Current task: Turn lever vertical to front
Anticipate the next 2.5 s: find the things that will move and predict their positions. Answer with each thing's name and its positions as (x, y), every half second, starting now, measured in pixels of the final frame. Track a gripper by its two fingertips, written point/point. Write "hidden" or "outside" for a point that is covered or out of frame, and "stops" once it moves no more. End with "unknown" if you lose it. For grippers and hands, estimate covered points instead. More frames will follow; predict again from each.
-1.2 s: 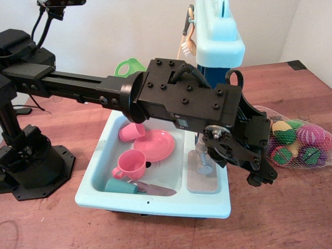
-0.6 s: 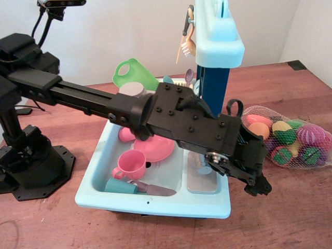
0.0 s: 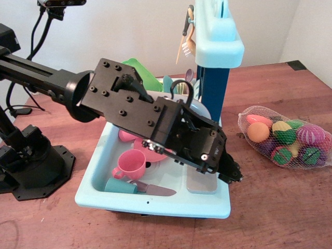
black robot gripper: (228, 181)/(238, 178) (220, 180)/(230, 177) (204, 183)/(214, 179) (166, 187)/(175, 179) (153, 185)/(162, 176) (148, 185)/(157, 176)

